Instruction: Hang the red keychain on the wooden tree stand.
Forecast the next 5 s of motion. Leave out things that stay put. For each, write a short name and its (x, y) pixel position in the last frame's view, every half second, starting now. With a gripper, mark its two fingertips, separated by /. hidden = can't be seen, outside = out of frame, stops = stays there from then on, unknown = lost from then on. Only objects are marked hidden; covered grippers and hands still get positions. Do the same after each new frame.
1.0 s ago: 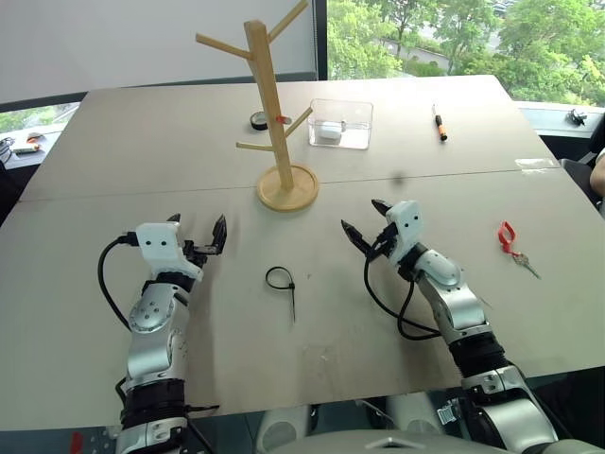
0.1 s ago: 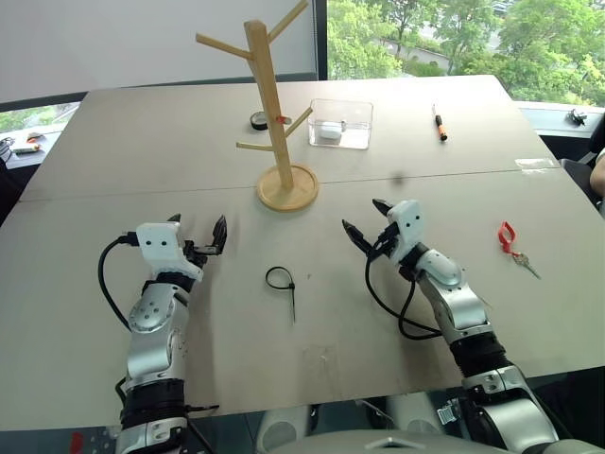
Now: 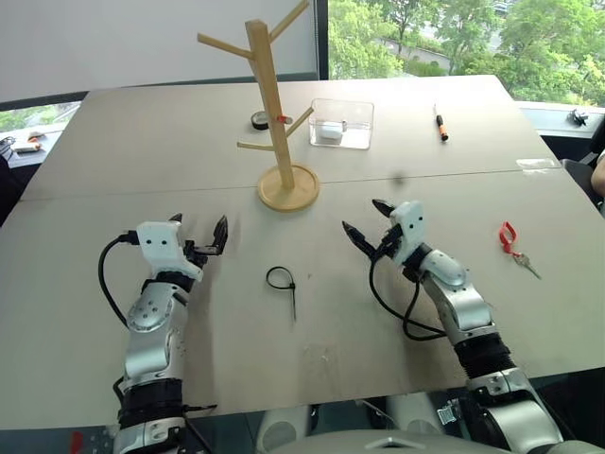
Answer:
black looped zip tie: (285, 288) (285, 288) (285, 288) (285, 288) (274, 289) (275, 279) (264, 269) (193, 258) (122, 248) hidden (74, 243)
left gripper: (181, 213)/(225, 215) (227, 186)/(263, 205) (254, 229)/(277, 261) (266, 246)/(286, 280) (266, 251)/(284, 272) (276, 253)/(279, 258) (259, 249)/(262, 252) (181, 246)/(184, 249) (103, 242)/(107, 246) (59, 194)/(106, 192) (268, 224)/(302, 254)
right gripper: (342, 221)/(372, 199) (382, 320)/(389, 273) (380, 316)/(389, 270) (378, 312)/(389, 268) (378, 309)/(390, 265) (378, 307)/(391, 264) (378, 304)/(391, 262) (378, 297)/(391, 254) (377, 290)/(391, 247) (391, 258)/(413, 223) (477, 202)/(515, 194)

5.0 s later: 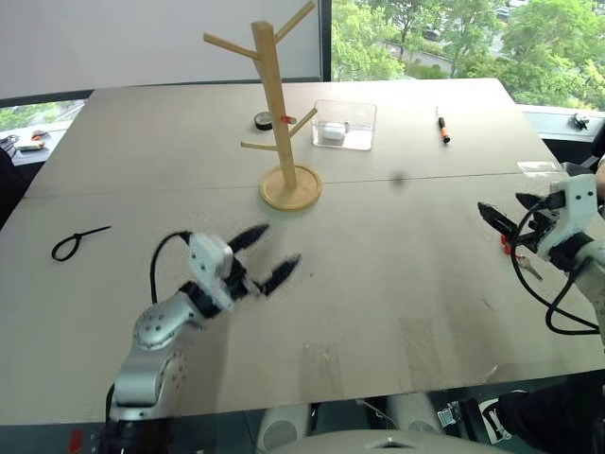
red keychain with key: (515, 249) (515, 249) (515, 249) (501, 245) (489, 214) (381, 139) (306, 136) (293, 134) (291, 131) (292, 143) (294, 144)
left gripper: (268, 224)/(302, 254) (305, 289)/(323, 340) (310, 296)/(327, 347) (308, 292)/(327, 343) (307, 270)/(330, 316) (249, 176)/(293, 199) (236, 149)/(284, 163) (249, 144)/(295, 165) (252, 143)/(298, 165) (254, 140)/(301, 162) (217, 155)/(266, 159)
right gripper: (477, 202)/(515, 194) (485, 237)/(525, 237) (480, 246)/(520, 246) (485, 247)/(495, 245) (483, 219)/(489, 217) (382, 147)/(389, 140) (307, 140)/(313, 131) (293, 136)/(298, 128) (292, 136)/(297, 130) (279, 144)/(295, 121) (340, 154)/(373, 134)

